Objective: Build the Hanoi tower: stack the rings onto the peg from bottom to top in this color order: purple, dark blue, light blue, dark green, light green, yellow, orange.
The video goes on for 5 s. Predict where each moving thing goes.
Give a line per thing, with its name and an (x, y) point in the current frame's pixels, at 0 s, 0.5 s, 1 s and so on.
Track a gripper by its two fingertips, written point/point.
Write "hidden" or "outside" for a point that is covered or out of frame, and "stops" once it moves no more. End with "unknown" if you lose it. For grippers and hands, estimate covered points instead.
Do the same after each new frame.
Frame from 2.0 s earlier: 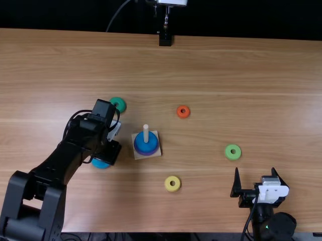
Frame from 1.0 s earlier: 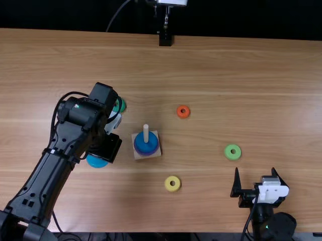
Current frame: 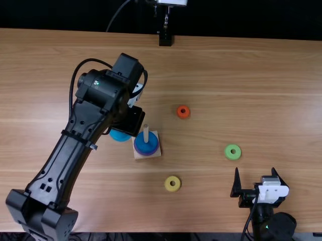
light blue ring: (120, 131) (131, 129) (142, 127) (145, 127) (145, 130) (145, 134) (145, 138) stops
robot's left gripper: (112, 123)/(134, 130) (127, 119)/(149, 126) (134, 119)/(156, 125) (134, 119)/(156, 125) (133, 121)/(156, 128) (131, 121)/(161, 129) (118, 108)/(151, 114) (109, 98)/(140, 101) (100, 99)/(129, 105) (101, 109)/(128, 115) (99, 104)/(126, 109)

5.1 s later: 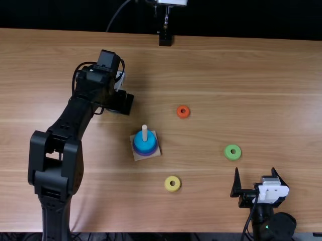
dark green ring: (117, 105) (117, 105) (116, 105) (112, 104) (104, 102) (100, 102) hidden hidden hidden hidden hidden
robot's left gripper: (98, 104)/(125, 109) (99, 104)/(126, 110) (101, 103)/(125, 109) (101, 103)/(118, 107) (91, 102)/(109, 106) (93, 99)/(114, 101) (104, 104)/(126, 106) (113, 115)/(136, 116) (122, 128)/(144, 131) (126, 128)/(149, 131) (132, 126)/(153, 129)

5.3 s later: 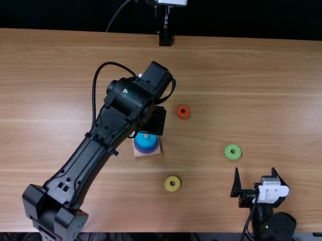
robot's left gripper: (133, 125)/(155, 128) (132, 127)/(157, 130) (134, 129)/(166, 132) (104, 99)/(139, 96) (51, 123)/(84, 116) (54, 158)/(87, 160) (58, 169)/(90, 172) (54, 166)/(87, 168) (52, 170)/(85, 172) stops

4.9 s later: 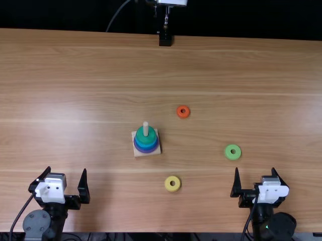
robot's right gripper: (237, 166)/(271, 165) (237, 166)/(271, 165) (237, 166)/(271, 165) (238, 163)/(274, 162) (255, 158)/(298, 159) (252, 133)/(291, 132) (233, 125)/(264, 129) (227, 130)/(257, 135) (226, 137)/(255, 141) (220, 140)/(249, 143) (217, 143)/(245, 145)

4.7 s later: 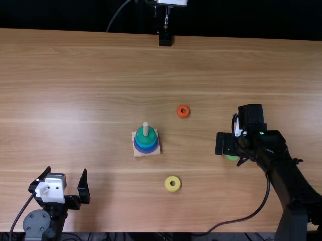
light green ring: (232, 152) (232, 152) (232, 152) (230, 152) (212, 145) hidden hidden hidden hidden hidden (146, 133)
robot's right gripper: (217, 142)/(246, 144) (216, 145)/(244, 147) (217, 146)/(243, 148) (220, 146)/(236, 147) (194, 140)/(211, 135) (164, 130)/(181, 121) (144, 128)/(160, 117) (134, 125)/(151, 114) (132, 126)/(148, 115) (132, 127)/(148, 116) (131, 133)/(153, 117)

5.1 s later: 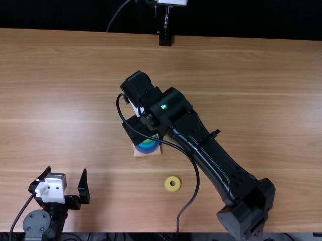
robot's right gripper: (128, 131)/(152, 115) (122, 122)/(152, 108) (150, 154)/(182, 138) (163, 178)/(191, 163) (160, 180)/(188, 165) (157, 188)/(183, 172) (159, 190)/(184, 174) (157, 189)/(182, 173) (159, 186)/(173, 177) (159, 186)/(172, 177) (156, 176)/(170, 166)

